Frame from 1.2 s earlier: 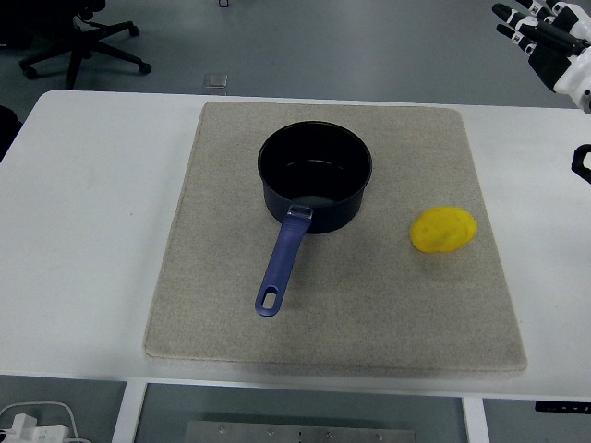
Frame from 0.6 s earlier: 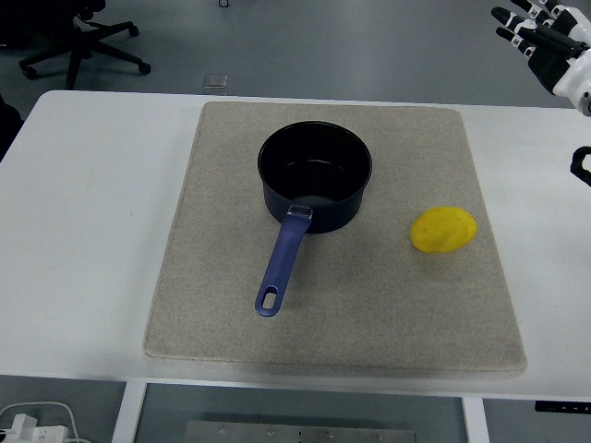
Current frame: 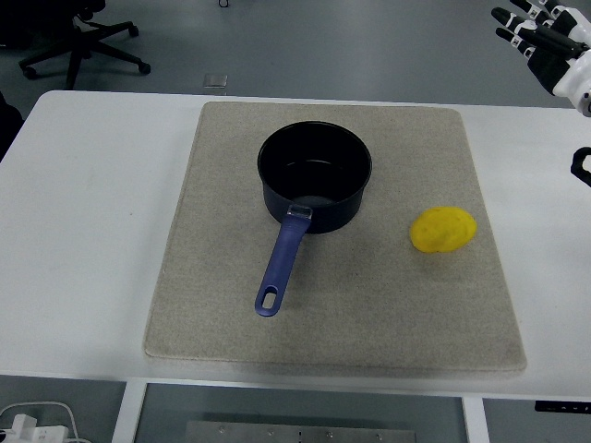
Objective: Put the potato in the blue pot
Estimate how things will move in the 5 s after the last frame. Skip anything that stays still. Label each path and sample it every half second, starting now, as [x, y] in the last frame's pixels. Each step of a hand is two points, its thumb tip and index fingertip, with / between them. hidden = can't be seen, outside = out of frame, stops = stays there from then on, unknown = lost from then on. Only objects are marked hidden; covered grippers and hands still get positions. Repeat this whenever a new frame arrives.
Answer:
black and white robot hand: [492, 12]/[519, 0] [485, 22]/[513, 0] [474, 67]/[496, 23] [475, 133]/[481, 74] [482, 200]/[468, 131] [467, 233]/[442, 169] [455, 247]/[426, 186] [454, 253]/[425, 191] [447, 257]/[418, 196] [431, 257]/[403, 205] [437, 248]/[413, 214]

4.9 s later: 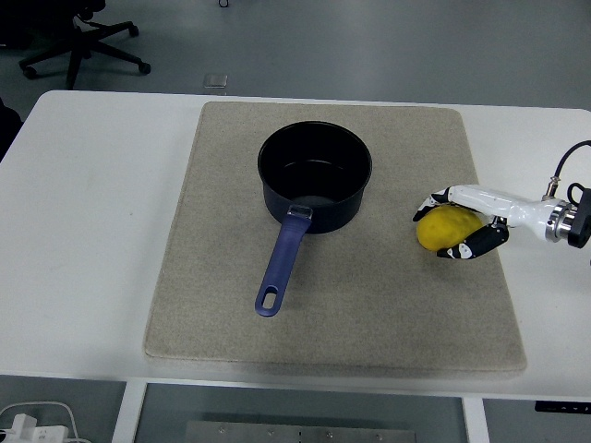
yellow potato: [450, 228] [450, 205] [443, 135] [378, 90] [304, 118] [292, 148] [308, 150] [309, 156] [299, 171] stops
black and white robot hand: [438, 254]/[414, 220] [436, 230]/[413, 196] [429, 165]/[403, 129] [367, 122]/[336, 86] [298, 147]/[267, 117] [287, 175]/[258, 147] [304, 176]/[273, 144] [326, 159]/[289, 115] [354, 129]/[316, 71] [399, 78]/[397, 14] [448, 74]/[466, 30]

